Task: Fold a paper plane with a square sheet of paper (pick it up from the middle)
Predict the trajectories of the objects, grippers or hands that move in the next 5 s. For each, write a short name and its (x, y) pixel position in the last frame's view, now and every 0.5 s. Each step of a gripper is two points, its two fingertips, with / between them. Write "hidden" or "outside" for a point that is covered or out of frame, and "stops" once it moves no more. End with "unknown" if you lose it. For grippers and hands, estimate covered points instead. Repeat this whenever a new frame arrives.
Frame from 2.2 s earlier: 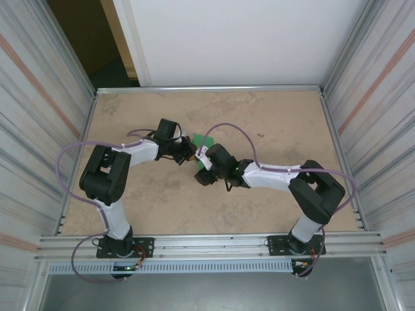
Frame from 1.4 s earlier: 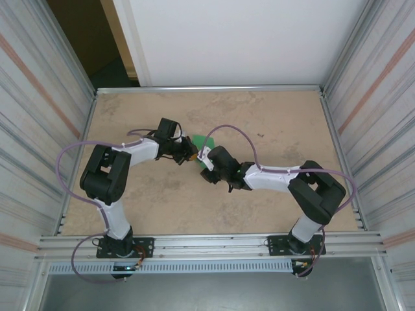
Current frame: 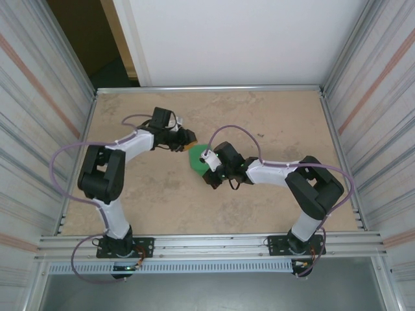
robot's left gripper: (194, 144)/(197, 141) (198, 152)/(199, 152) stops

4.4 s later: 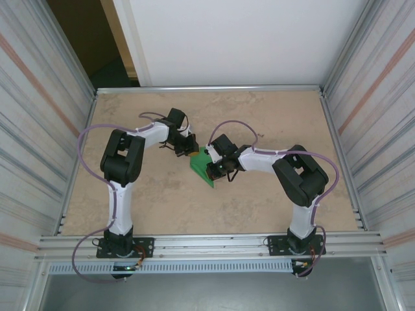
robot's left gripper: (198, 153)/(199, 153) (198, 153)/(199, 153) (198, 153)/(199, 153) (199, 153)/(199, 153) (199, 153)/(199, 153) (199, 153)/(199, 153) (199, 153)/(199, 153) (199, 153)/(199, 153) (199, 153)/(199, 153) (193, 149)/(194, 148) (197, 164)/(198, 163)

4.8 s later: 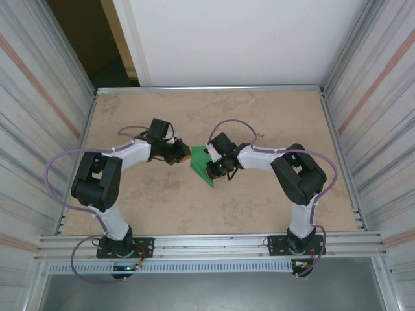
robot's left gripper: (190, 156)/(192, 155) (202, 166)/(203, 166) (204, 172)/(204, 171) (203, 172)/(203, 172) stops
robot's right gripper: (209, 174)/(209, 173) (209, 174)/(209, 174) (209, 174)/(210, 174) (209, 174)/(209, 174) (209, 173)/(209, 173) (208, 173)/(210, 173) (210, 163)/(215, 163) (204, 177)/(204, 177) (205, 180)/(205, 180) stops

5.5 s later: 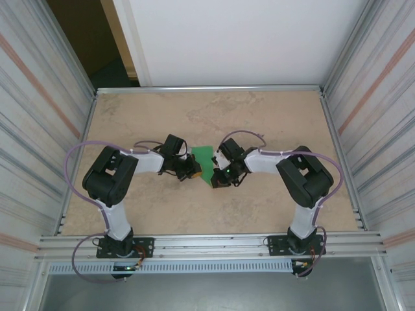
robot's left gripper: (201, 173)/(201, 173) (201, 173)/(201, 173) (201, 173)/(201, 172) (202, 172)/(202, 172) (200, 165)/(200, 165) (195, 167)/(195, 167) (192, 167)/(192, 167) (180, 163)/(180, 163) (196, 163)/(196, 163) (192, 170)/(192, 170) (192, 170)/(192, 170)
robot's right gripper: (212, 187)/(213, 187) (211, 180)/(211, 180) (208, 180)/(208, 180) (208, 180)/(208, 180) (208, 180)/(208, 180) (208, 180)/(208, 180) (208, 180)/(208, 180) (206, 180)/(206, 180) (206, 179)/(206, 179) (206, 178)/(206, 178) (197, 176)/(198, 176)

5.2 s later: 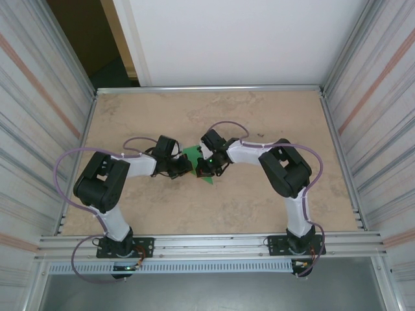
robot's left gripper: (192, 170)/(192, 170) (192, 169)/(192, 169) (186, 154)/(189, 151) (178, 167)/(182, 164) (185, 165)/(187, 162) stops
robot's right gripper: (198, 176)/(198, 176) (214, 185)/(214, 185) (205, 163)/(207, 163) (202, 167)/(205, 167) stops

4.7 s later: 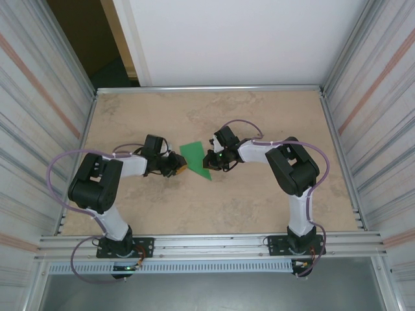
green folded paper: (195, 159) (196, 158) (196, 158) (196, 158) (196, 157) (196, 157) (189, 152) (188, 152) (188, 152) (187, 152) (185, 154)
robot's left gripper: (186, 167)/(188, 165) (186, 168)/(188, 166) (187, 167)/(188, 165) (187, 166)/(188, 164) (189, 164)/(191, 162) (190, 161)/(190, 161) (186, 154)/(186, 154) (185, 155)/(185, 155) (185, 155)/(185, 155) (184, 155)/(186, 153) (168, 150)/(173, 144)
robot's right gripper: (203, 166)/(205, 167) (203, 166)/(205, 167) (203, 166)/(205, 167) (203, 166)/(205, 167) (203, 166)/(205, 167) (205, 162)/(211, 163) (201, 163)/(209, 159) (195, 167)/(202, 162) (195, 166)/(200, 163) (197, 165)/(198, 164) (197, 166)/(198, 166)

